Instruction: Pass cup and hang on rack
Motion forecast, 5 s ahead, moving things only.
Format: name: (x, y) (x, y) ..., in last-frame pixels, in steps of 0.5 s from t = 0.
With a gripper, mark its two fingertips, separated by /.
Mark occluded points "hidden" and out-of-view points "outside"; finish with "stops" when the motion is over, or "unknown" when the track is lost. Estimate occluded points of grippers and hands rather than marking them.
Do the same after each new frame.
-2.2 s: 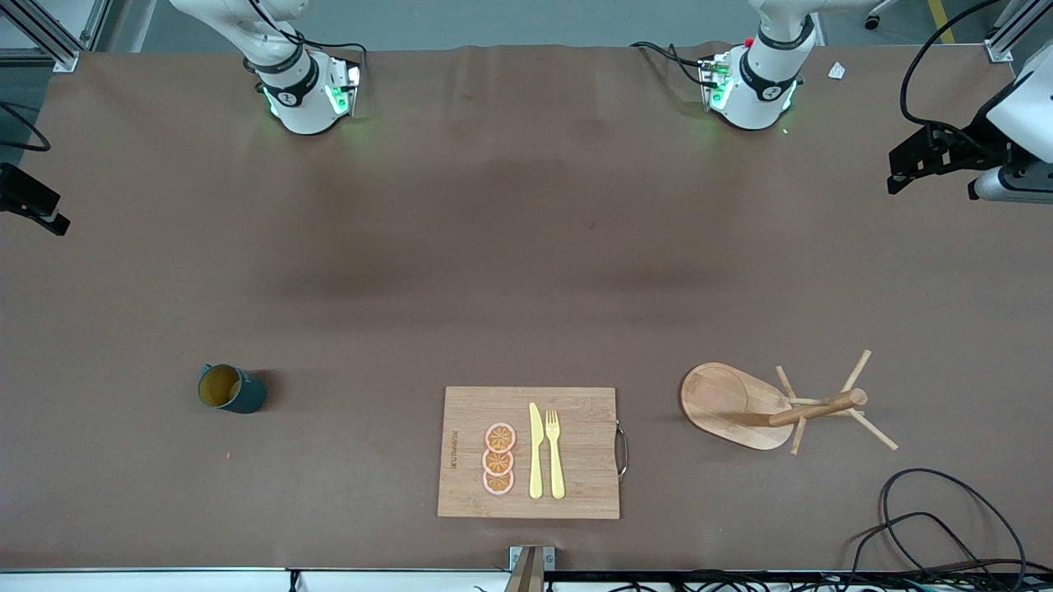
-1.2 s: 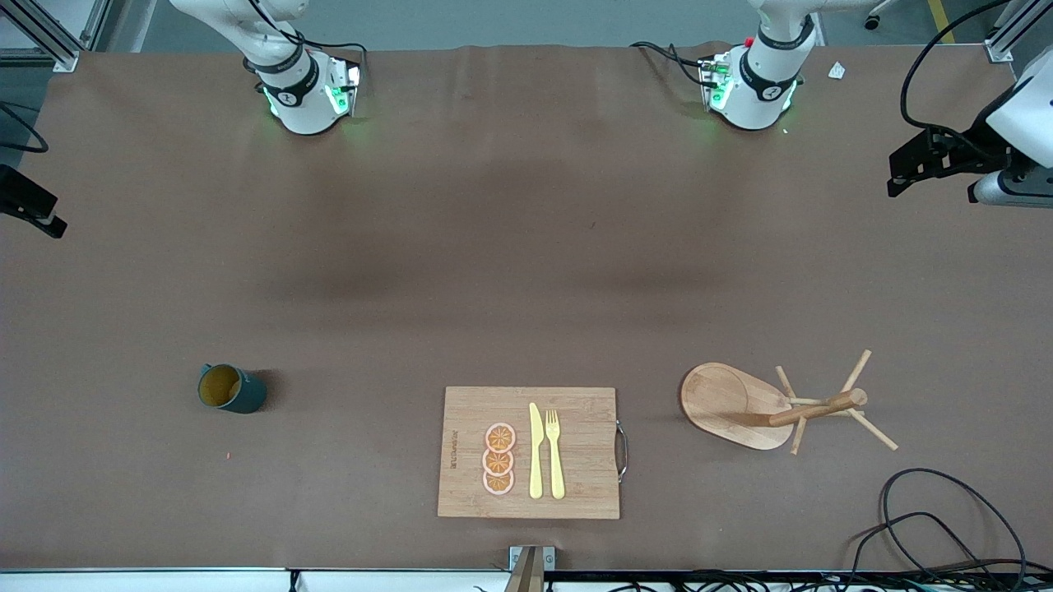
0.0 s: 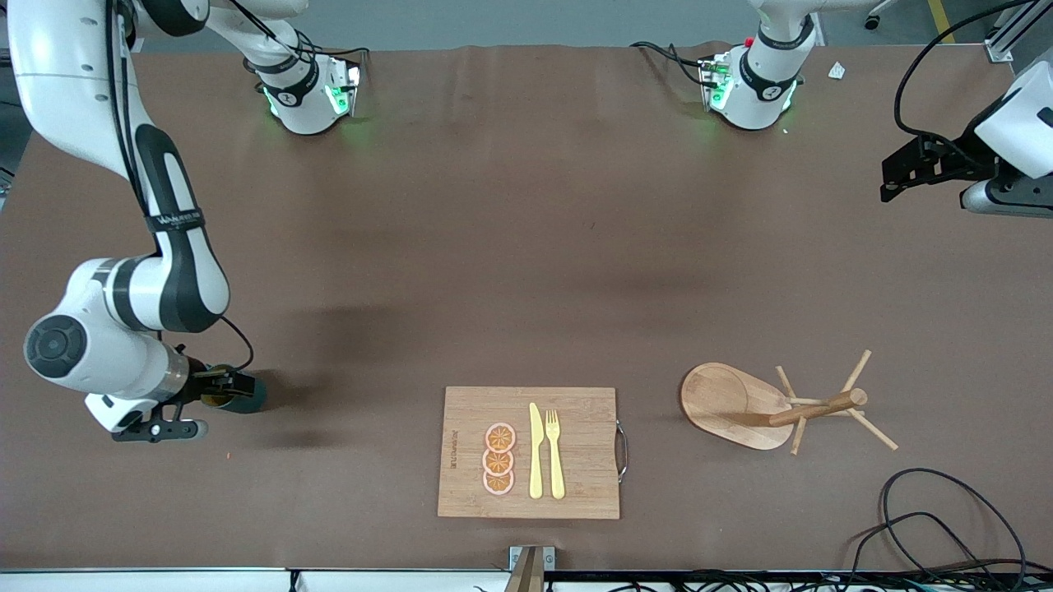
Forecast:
dark teal mug: (230, 388) (247, 394) (264, 400) (280, 406) (426, 370) (570, 336) (605, 325) (612, 322) stops
robot's left gripper: (885, 196)/(958, 202) (886, 197)/(959, 202) (886, 196)/(959, 202) (886, 196)/(959, 202) (886, 196)/(960, 202) (886, 196)/(960, 202) (882, 200)/(955, 207) (871, 204)/(942, 210) (796, 211)/(863, 197) (723, 229)/(780, 195) (641, 274)/(682, 236)
robot's right gripper: (196, 394)/(245, 392) (220, 390)/(257, 389) (238, 390)/(241, 390) (283, 398)/(286, 397) (437, 361)/(439, 361) (581, 325)/(584, 325) (621, 314)/(623, 314) (606, 314)/(629, 315) (547, 343)/(595, 353) (349, 406)/(398, 428) (175, 397)/(223, 420)

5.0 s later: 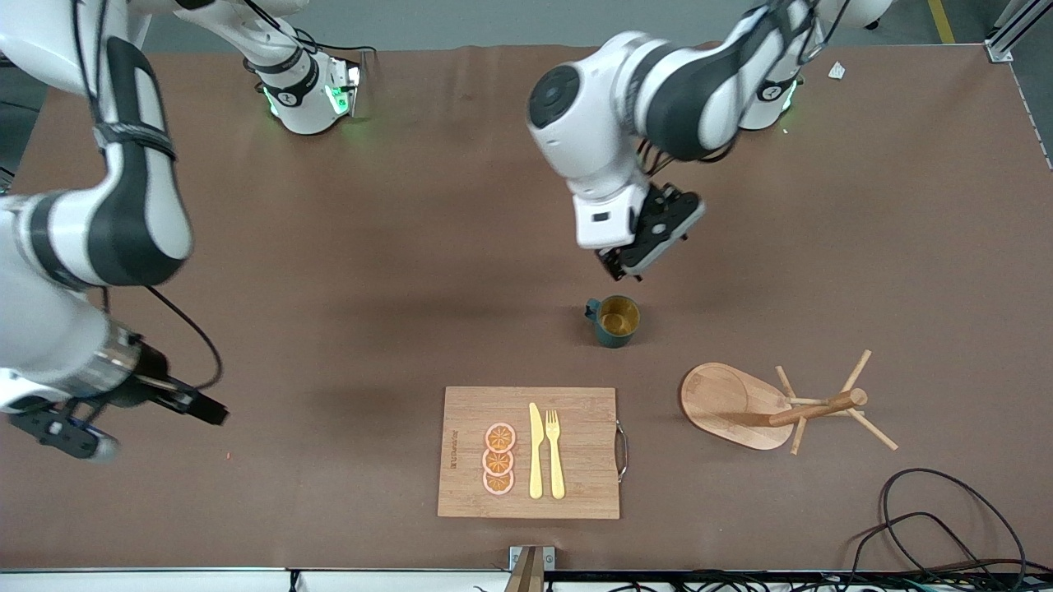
dark teal mug: (614, 321) (614, 321) (614, 321) (614, 321) (614, 321) (614, 321) (617, 327) (643, 349) (679, 371) (734, 393) (761, 407)
robot's left gripper: (639, 276)/(680, 239) (587, 315)/(620, 283) (565, 317)/(596, 289) (574, 314)/(599, 286) (588, 316)/(607, 292) (593, 316)/(604, 302) (594, 319)/(600, 312) (597, 336)/(602, 326) (671, 365)/(670, 352) (740, 392)/(737, 377) (785, 409)/(780, 395)
robot's right gripper: (170, 395)/(218, 418) (30, 337)/(94, 341) outside/(36, 275) outside/(50, 264) outside/(44, 256) outside/(43, 254) outside/(52, 246) outside/(66, 246) outside/(65, 244) outside/(69, 235) outside/(53, 233)

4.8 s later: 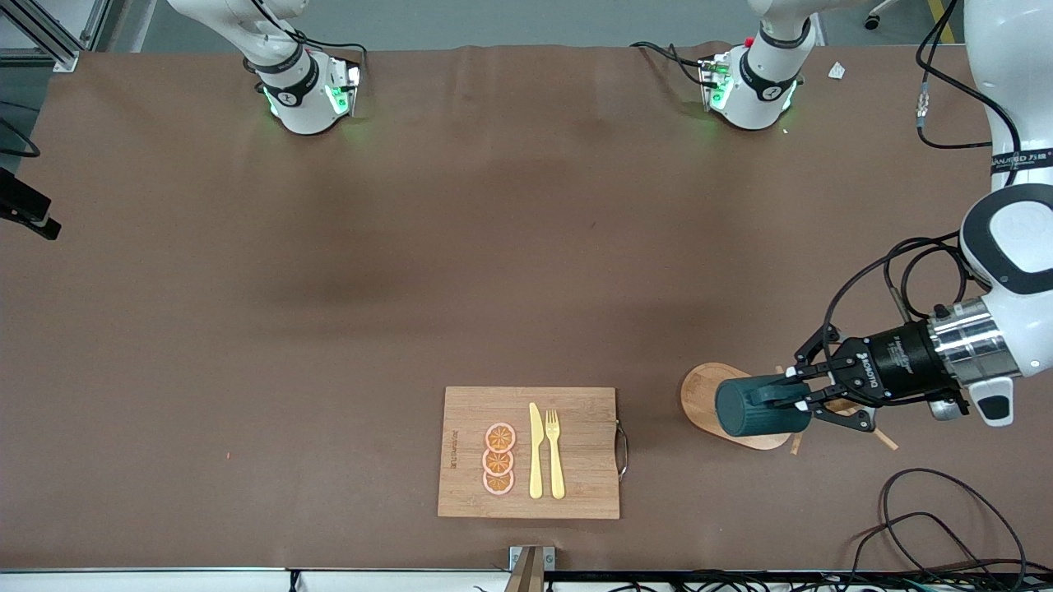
dark teal mug: (760, 406) (762, 409) (786, 404) (799, 401) (791, 402) stops
robot's left gripper: (777, 405)/(772, 390) (778, 410)/(774, 395) (803, 404)/(799, 390) (818, 402)/(814, 388) (808, 402)/(805, 389) (817, 420)/(803, 371) (799, 384)/(793, 323) (793, 341)/(832, 304) (855, 283)/(921, 267) (891, 224)/(966, 222) (890, 186)/(964, 183)

